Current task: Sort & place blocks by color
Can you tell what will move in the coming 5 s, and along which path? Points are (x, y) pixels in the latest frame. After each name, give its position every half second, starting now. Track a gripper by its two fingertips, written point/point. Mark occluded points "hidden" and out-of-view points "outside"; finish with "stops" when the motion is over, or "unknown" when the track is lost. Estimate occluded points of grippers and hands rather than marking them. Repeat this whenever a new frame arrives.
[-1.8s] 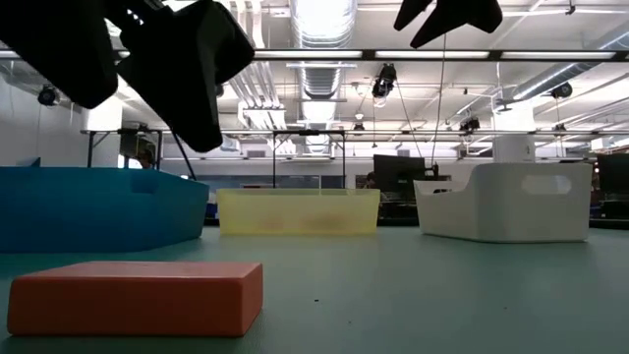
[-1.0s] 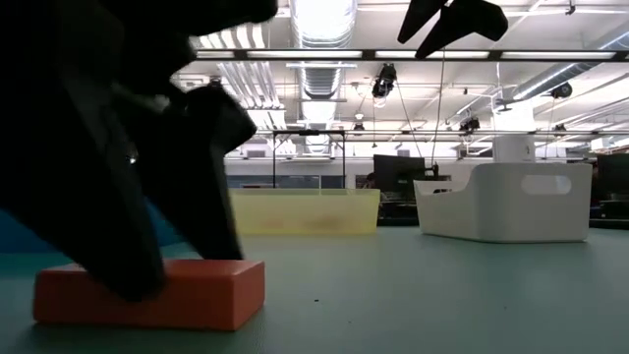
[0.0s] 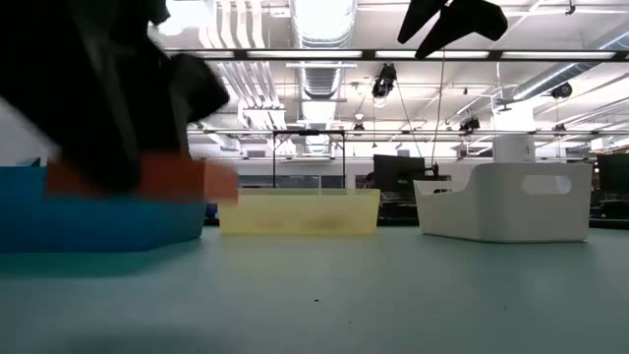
orange block: (142, 179) hidden (272, 46) (285, 141) (285, 200) (288, 218) stops
robot's left gripper: (178, 192)/(143, 183) outside (276, 51)/(275, 40) (281, 136)/(281, 134) (285, 194)/(286, 193) (294, 202)/(295, 203) (294, 203)/(296, 203) (296, 169)/(300, 166) (297, 71)/(301, 58) (292, 20)/outside (297, 10)/outside
robot's right gripper: (400, 45)/(415, 58) (400, 45)/(415, 58) (394, 52)/(410, 65) (389, 70)/(404, 79) (389, 76)/(404, 85) (388, 75)/(404, 85) (416, 23)/(434, 45) outside outside outside outside

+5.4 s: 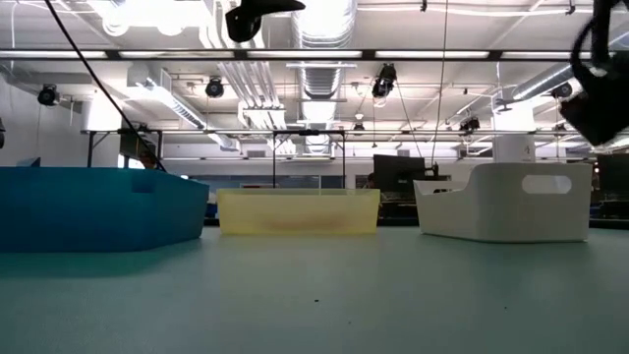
red block: hidden (602, 127) hidden hidden hidden hidden (220, 13) hidden hidden hidden hidden
robot's left gripper: (298, 4)/outside outside outside outside outside outside outside (83, 119)/(90, 113) outside outside (1, 171)/(17, 173)
robot's right gripper: outside (463, 57)/(471, 76) outside outside outside outside outside outside outside stops

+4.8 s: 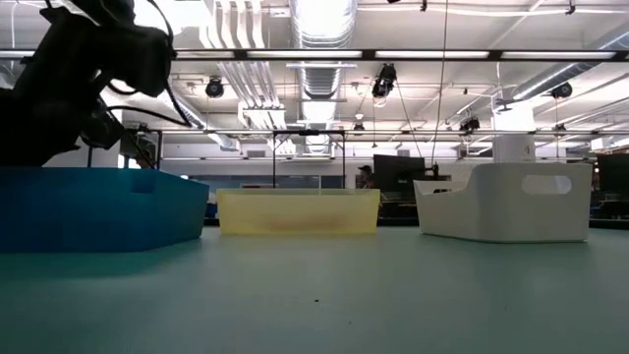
robot's left gripper: outside (60, 128)/(71, 121) outside outside (131, 10)/(129, 6) (129, 26)/(127, 23) (146, 53)/(145, 51) (162, 92)/(161, 90) (165, 112)/(165, 111) (167, 131)/(167, 130) (167, 144)/(167, 143)
robot's right gripper: outside outside outside outside outside outside/(453, 16) outside/(495, 8) (502, 12)/(492, 28) (484, 63)/(480, 76) stops

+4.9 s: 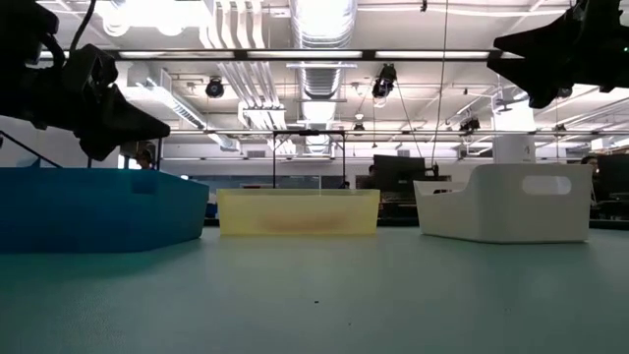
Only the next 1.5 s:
robot's left gripper: (167, 141)/(167, 140) (166, 150)/(166, 149) (166, 155)/(166, 154) (166, 157)/(166, 156)

